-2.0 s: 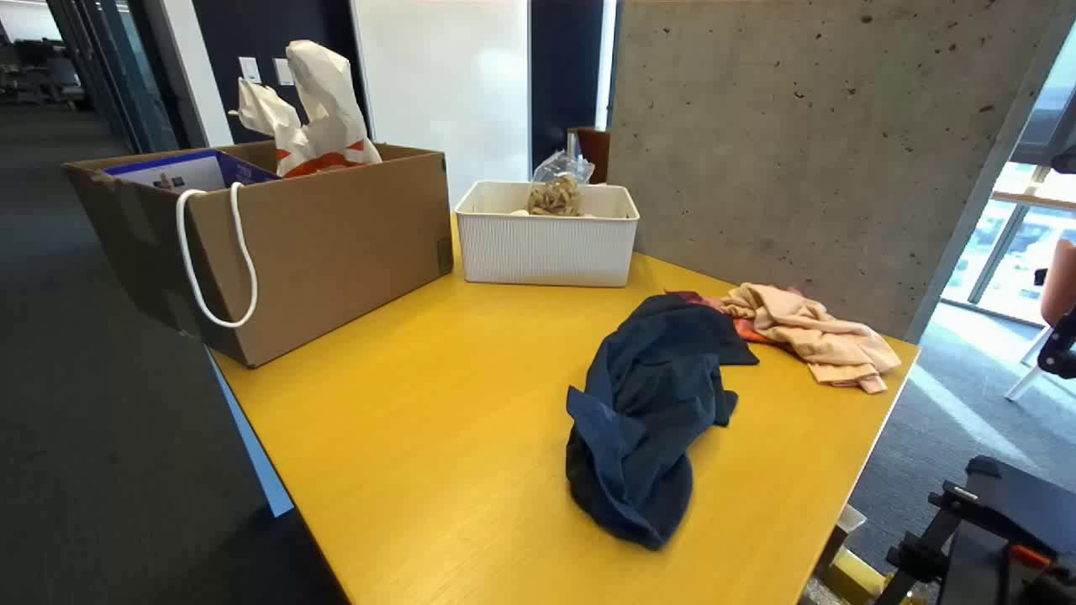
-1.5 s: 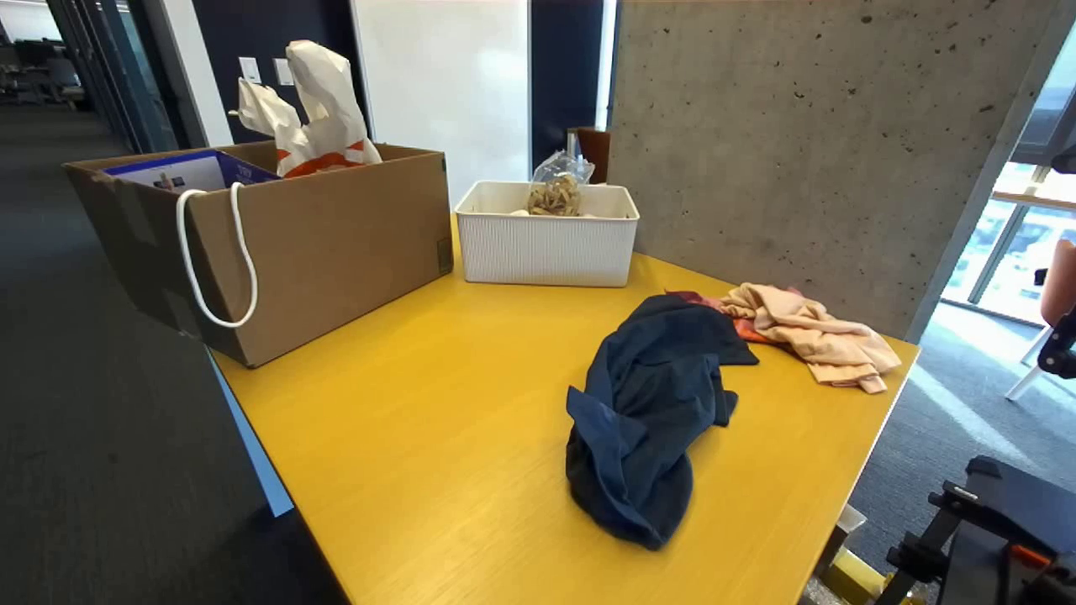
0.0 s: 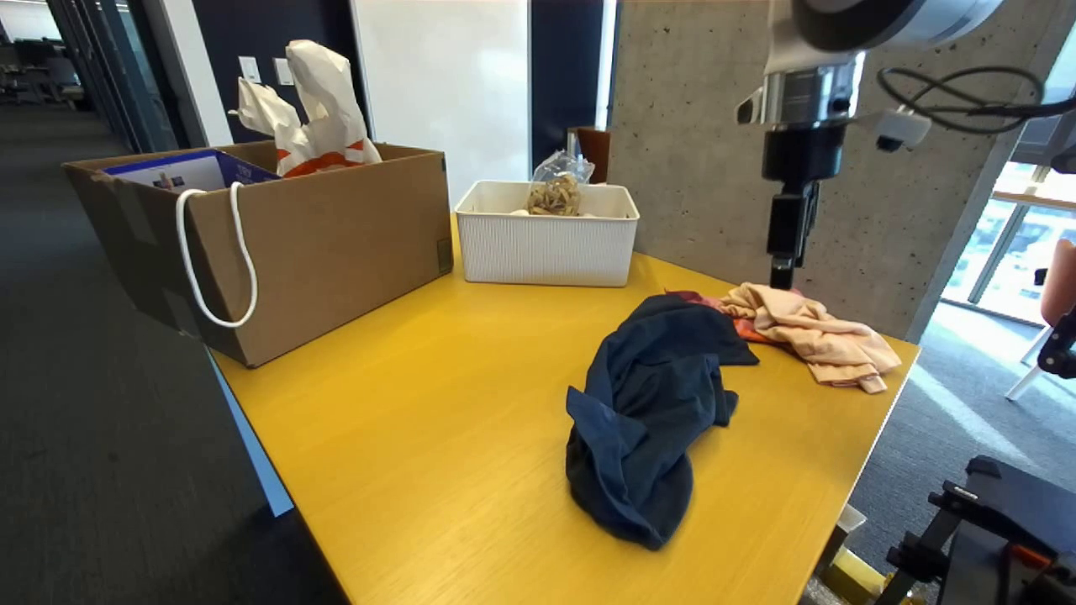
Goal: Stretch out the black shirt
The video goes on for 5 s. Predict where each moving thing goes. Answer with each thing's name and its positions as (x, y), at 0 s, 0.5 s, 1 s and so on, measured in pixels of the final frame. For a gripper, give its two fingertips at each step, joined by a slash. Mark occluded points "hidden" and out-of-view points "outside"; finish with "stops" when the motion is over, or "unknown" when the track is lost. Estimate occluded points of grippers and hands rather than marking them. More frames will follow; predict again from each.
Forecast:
black shirt: (649, 410) (649, 410) (649, 410) (649, 410) (649, 410) (636, 416) (599, 432) (589, 446) (627, 464) (643, 476) (659, 487)
gripper: (793, 267)/(782, 289) (748, 326)/(744, 356) (721, 334)/(728, 368) (708, 344)/(720, 377) (706, 364)/(714, 382) (704, 378)/(705, 379) (672, 399)/(672, 401) (682, 378)/(681, 380) (738, 366)/(737, 367) (789, 391)/(782, 402) (808, 360)/(776, 394)

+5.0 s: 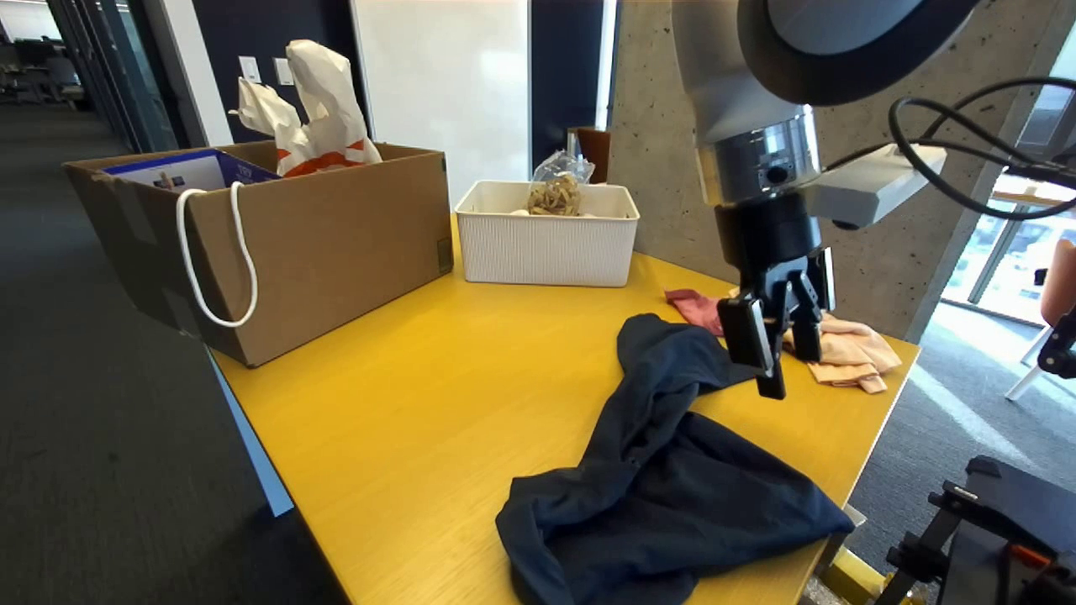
black shirt: (659, 487) (659, 487) (659, 487) (659, 487) (659, 487) (659, 487) (659, 487) (659, 487) (658, 487) (653, 481) (642, 464)
gripper: (808, 360)/(776, 394) (827, 304)/(781, 333) (796, 360)/(760, 390) (771, 337)/(742, 363) (775, 352)/(764, 381) (759, 353)/(759, 384) (748, 363)/(751, 391) (744, 371)/(746, 381) (739, 364)/(740, 369) (698, 302)/(697, 307) (630, 230)/(628, 235)

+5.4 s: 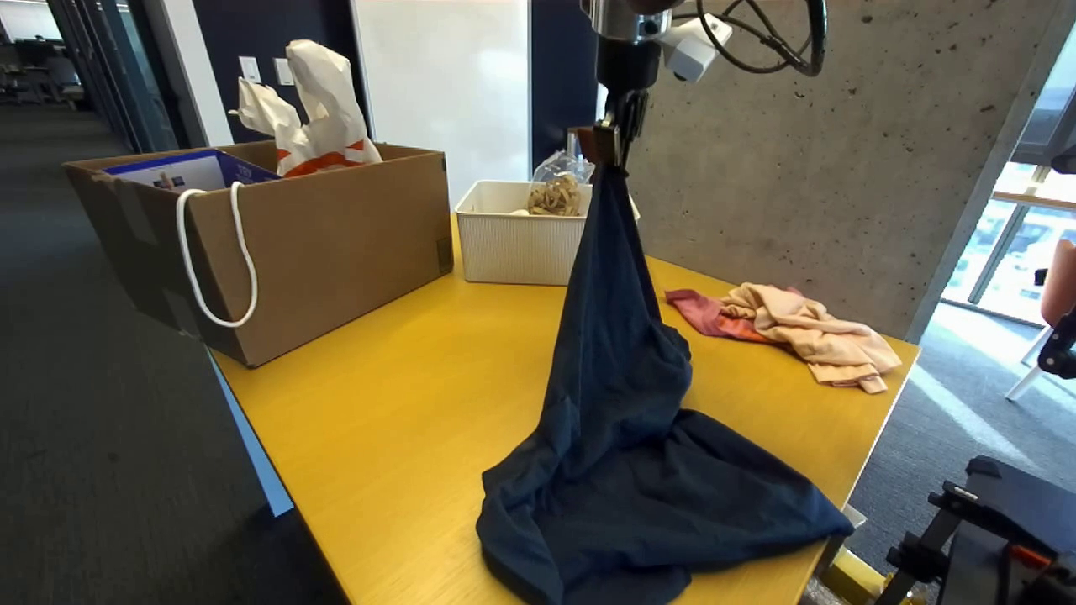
gripper: (618, 169)/(614, 173) (609, 175)/(606, 179) (593, 231)/(589, 235) (566, 269)/(563, 274) (570, 269)/(562, 282) (584, 241)/(559, 265) (614, 249)/(574, 268) (644, 272)/(597, 288) (669, 295)/(623, 310) (681, 355)/(638, 371) (711, 356)/(667, 374)

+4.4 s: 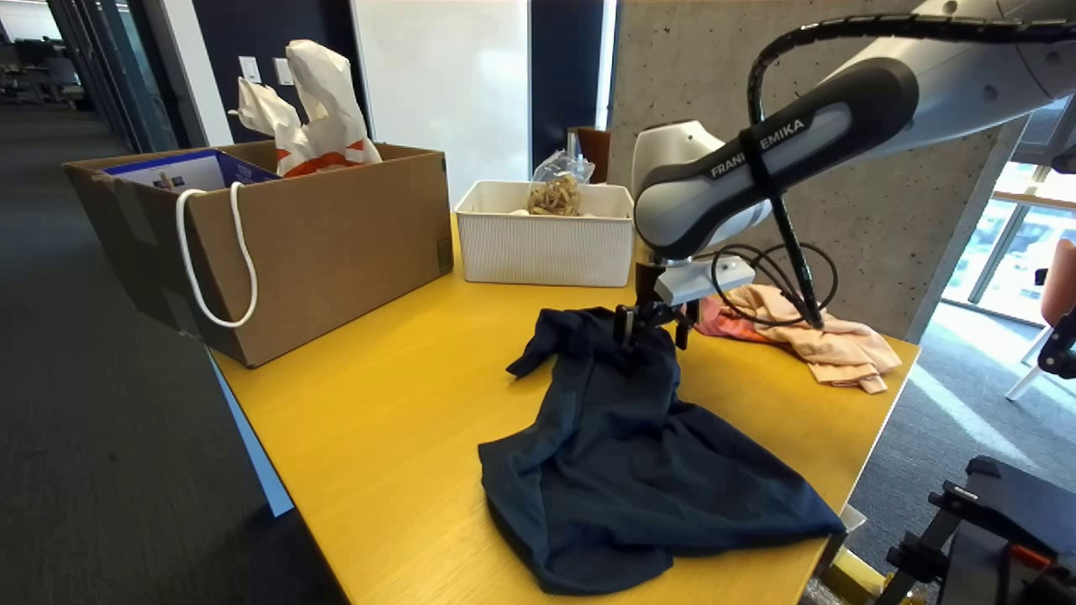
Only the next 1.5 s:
black shirt: (627, 464) (635, 464) (680, 465) (706, 465)
gripper: (679, 348)/(636, 363) (699, 357)/(656, 374) (775, 364)/(729, 383) (795, 360)/(747, 378)

